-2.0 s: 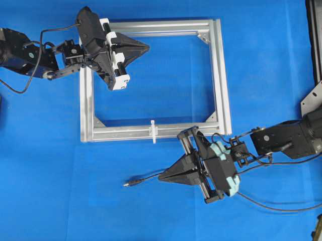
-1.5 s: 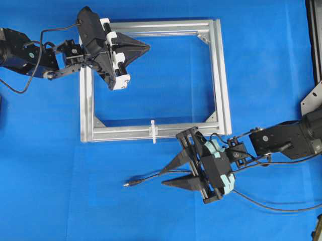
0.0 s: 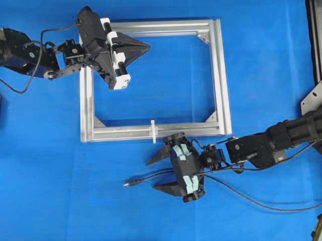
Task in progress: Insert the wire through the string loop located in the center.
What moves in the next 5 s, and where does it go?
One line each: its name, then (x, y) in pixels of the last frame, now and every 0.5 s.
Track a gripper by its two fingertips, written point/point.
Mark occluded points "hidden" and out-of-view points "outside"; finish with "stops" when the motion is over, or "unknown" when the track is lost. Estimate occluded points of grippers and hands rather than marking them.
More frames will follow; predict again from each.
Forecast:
black wire with USB plug: (224, 185) (224, 184) (224, 183) (223, 180) (223, 179) (223, 179) (223, 179) (223, 179) (224, 178) (234, 172) (246, 165)
robot's right gripper: (153, 188)/(148, 168) (152, 178)/(152, 177) (152, 178)/(152, 177) (150, 177)/(150, 176) (151, 176)/(151, 175) (151, 176)/(151, 175) (152, 177)/(151, 176) (152, 176)/(151, 175) (152, 176)/(151, 175) (170, 172)/(169, 171) (196, 168)/(196, 167)

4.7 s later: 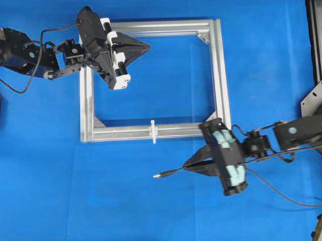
black wire with USB plug: (242, 167) (249, 163) (245, 142) (246, 139) (246, 139) (246, 139) (246, 139) (245, 140) (242, 142) (230, 148) (229, 149)
robot's right gripper: (186, 170)/(185, 169) (196, 166)/(195, 166) (186, 133)/(186, 132) (187, 127)/(187, 126) (186, 127)/(186, 126) (186, 127)/(186, 126) (186, 127)/(186, 126) (186, 127)/(186, 126) (179, 129)/(179, 128) (160, 130)/(160, 129) (157, 131)/(157, 130)

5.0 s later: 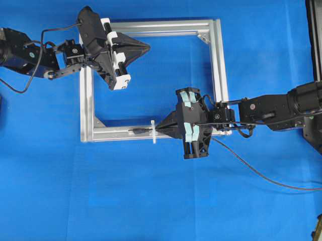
robot's left gripper: (148, 47)/(149, 49) (150, 56)/(151, 58) (142, 106)/(143, 108) (138, 128)/(138, 130) (139, 117)/(136, 141) (140, 114)/(137, 148) (141, 113)/(139, 145) stops

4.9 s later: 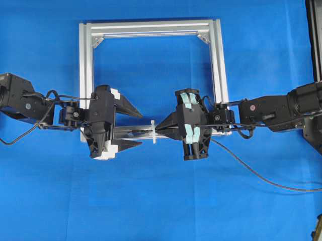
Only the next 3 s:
black wire with USB plug: (229, 151) (229, 151) (229, 151) (229, 151) (229, 151) (216, 153) (194, 161)
robot's left gripper: (141, 114)/(139, 146) (141, 114)/(139, 145) (142, 129)/(141, 133) (142, 128)/(142, 133) (142, 128)/(141, 133) (125, 126)/(125, 131) (81, 124)/(81, 129)
robot's right gripper: (157, 132)/(157, 131) (157, 132)/(156, 131) (157, 132)/(157, 131) (157, 132)/(157, 131) (157, 141)/(156, 123) (161, 151)/(159, 119) (164, 153)/(162, 121)

